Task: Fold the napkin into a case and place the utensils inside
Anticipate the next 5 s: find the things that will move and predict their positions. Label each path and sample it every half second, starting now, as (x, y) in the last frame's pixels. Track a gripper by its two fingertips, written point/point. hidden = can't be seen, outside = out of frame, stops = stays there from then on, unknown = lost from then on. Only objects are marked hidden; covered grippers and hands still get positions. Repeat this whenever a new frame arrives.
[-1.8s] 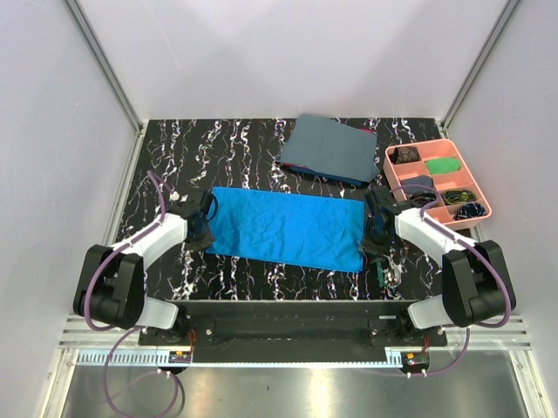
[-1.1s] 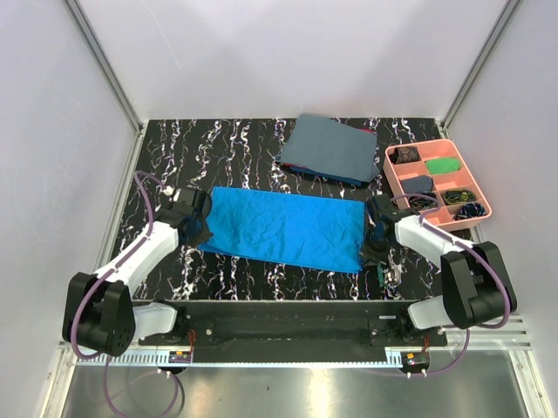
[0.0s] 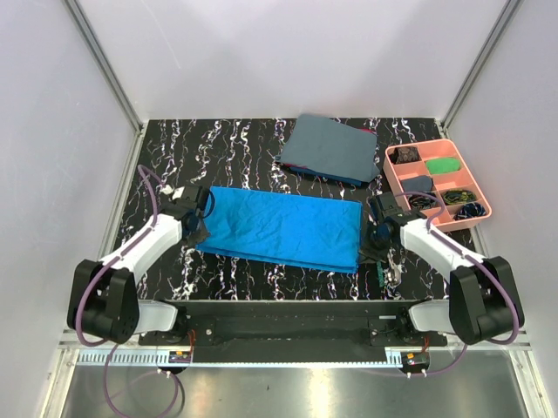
blue napkin: (282, 230) (278, 229) (276, 229) (276, 229) (275, 229) (272, 229) (269, 229) (272, 229) (281, 229) (281, 229) (264, 228)
robot's left gripper: (196, 241)/(196, 241) (193, 247)/(193, 247) (184, 225)/(204, 218) (187, 239)/(207, 235) (187, 244)/(206, 238) (183, 234)/(202, 225) (180, 218)/(200, 208) (185, 216)/(204, 208) (206, 224)/(222, 217) (205, 222)/(221, 214) (199, 231)/(216, 222)
robot's right gripper: (358, 261)/(358, 261) (352, 262)/(354, 263) (342, 235)/(367, 242) (347, 235)/(373, 240) (351, 234)/(364, 237) (345, 235)/(355, 236) (341, 234)/(346, 235) (343, 235)/(343, 235) (361, 230)/(361, 230) (327, 208)/(327, 208) (268, 205)/(268, 205)

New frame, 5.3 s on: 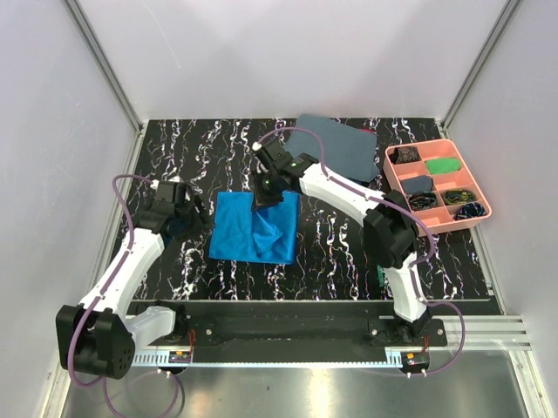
robot's left gripper: (196, 233)/(213, 224) (194, 232)/(211, 223) (194, 235)/(211, 226) (194, 237)/(211, 228) (194, 237)/(212, 227) (190, 237)/(210, 227) (202, 235)/(220, 226) (200, 256)/(213, 248) (203, 253)/(207, 251) (206, 253)/(206, 253) (207, 255)/(207, 255)
robot's right gripper: (254, 210)/(254, 210) (243, 212)/(243, 212) (239, 217)/(239, 217) (235, 220)/(235, 220) (221, 220)/(225, 220) (215, 204)/(228, 205) (250, 223)/(259, 223) (252, 239)/(258, 241) (246, 233)/(247, 233) (252, 238)/(259, 241) (248, 240)/(252, 242)

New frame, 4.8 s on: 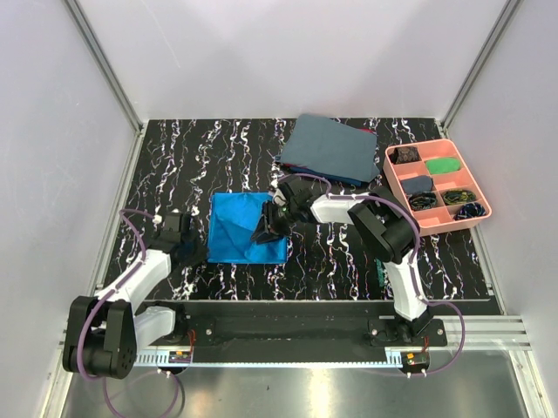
blue napkin: (248, 228) (248, 229) (248, 229) (248, 229) (242, 234) (240, 238) (241, 235) (241, 232) (243, 229) (251, 233) (251, 233)
robot's left gripper: (207, 255)/(207, 255) (208, 256)/(208, 256) (189, 241)/(202, 230) (195, 231)/(208, 222) (196, 231)/(209, 222) (178, 225)/(193, 213) (193, 228)/(209, 218) (199, 247)/(212, 238) (225, 263)/(234, 257) (214, 210)/(233, 201) (206, 223)/(227, 218)
robot's right gripper: (252, 240)/(256, 242) (241, 245)/(246, 247) (224, 250)/(230, 251) (242, 240)/(250, 242) (226, 250)/(234, 251) (193, 250)/(200, 251) (248, 255)/(252, 255) (265, 269)/(267, 270) (285, 245)/(288, 245) (299, 241)/(307, 242) (293, 242)/(299, 243)

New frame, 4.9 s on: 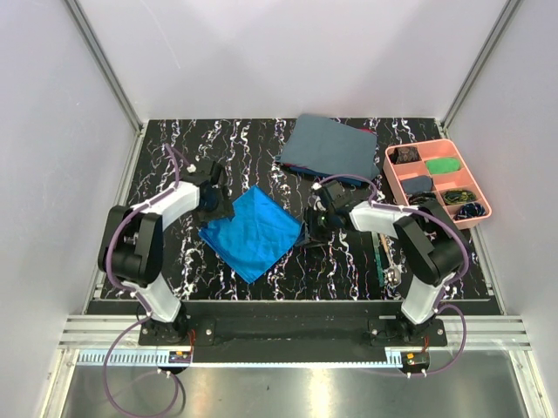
robot's left gripper: (208, 224)/(229, 218) (208, 233)/(228, 227) (219, 256)/(239, 246) (210, 264)/(222, 256) (209, 260)/(219, 253) (214, 260)/(216, 259) (215, 262)/(215, 262) (216, 265)/(216, 265) (219, 272)/(219, 272) (211, 255)/(223, 245) (204, 222)/(207, 219)
robot's right gripper: (297, 244)/(304, 245) (286, 223)/(292, 225) (297, 216)/(309, 218) (301, 241)/(309, 244) (296, 242)/(306, 247) (291, 248)/(298, 251) (293, 251)/(295, 252) (294, 253)/(294, 253) (294, 253)/(294, 253) (295, 245)/(302, 247) (248, 230)/(253, 231)

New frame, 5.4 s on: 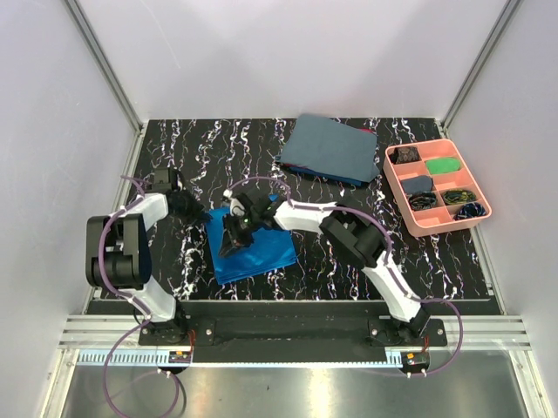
robot's left gripper: (210, 218)/(211, 217) (213, 220)/(214, 219) (215, 216)/(216, 215) (215, 216)/(216, 215) (211, 200)/(219, 194) (226, 251)/(239, 247) (220, 262)/(229, 258) (218, 266)/(227, 262) stops
robot's right gripper: (220, 256)/(223, 256) (218, 274)/(219, 274) (219, 273)/(220, 273) (218, 280)/(220, 279) (226, 266)/(233, 265) (292, 255)/(299, 256) (293, 254)/(300, 256) (294, 255)/(296, 255) (294, 254)/(296, 254) (295, 254)/(295, 254) (290, 248)/(290, 248)

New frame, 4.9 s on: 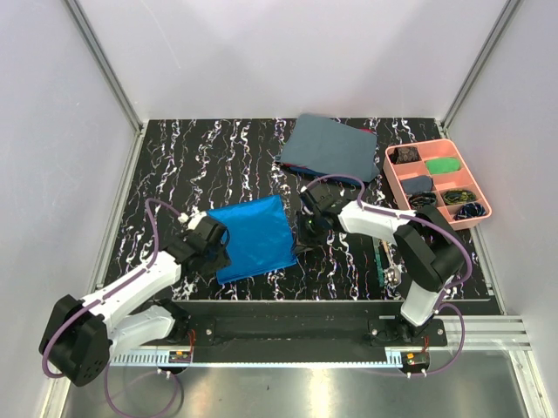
robot's left gripper: (219, 266)/(228, 262) (220, 274)/(221, 273) (221, 273)/(221, 273) (222, 273)/(222, 273) (220, 255)/(222, 253) (193, 242)/(195, 241) (200, 237)/(202, 236) (201, 237)/(203, 236) (205, 226)/(207, 224) (216, 220)/(216, 220) (217, 217)/(217, 217)
robot's right gripper: (293, 251)/(293, 251) (259, 226)/(259, 226) (229, 222)/(229, 222) (221, 216)/(221, 216) (219, 216)/(219, 216) (217, 216)/(217, 216) (214, 214)/(214, 214) (211, 212)/(211, 212) (212, 210)/(217, 212) (257, 183)/(258, 183) (260, 197)/(260, 197)

